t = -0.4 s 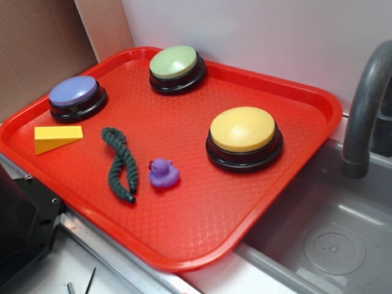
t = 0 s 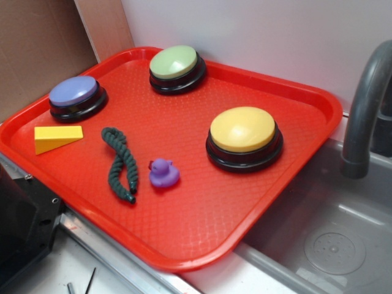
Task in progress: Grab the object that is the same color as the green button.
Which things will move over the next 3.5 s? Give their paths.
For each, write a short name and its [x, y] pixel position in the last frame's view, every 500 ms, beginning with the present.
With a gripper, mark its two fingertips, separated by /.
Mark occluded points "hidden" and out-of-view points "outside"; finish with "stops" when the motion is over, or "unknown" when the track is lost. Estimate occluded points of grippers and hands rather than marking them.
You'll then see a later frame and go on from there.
dark green rope: [121, 163] [121, 163] [122, 163] [122, 163] [120, 165] [103, 162] [71, 103] [60, 17]
robot's right gripper: outside [38, 38]/[87, 35] [81, 115]/[129, 99] [101, 151]/[146, 139] [112, 151]/[142, 145] [115, 143]/[132, 140] [56, 67]/[74, 67] outside

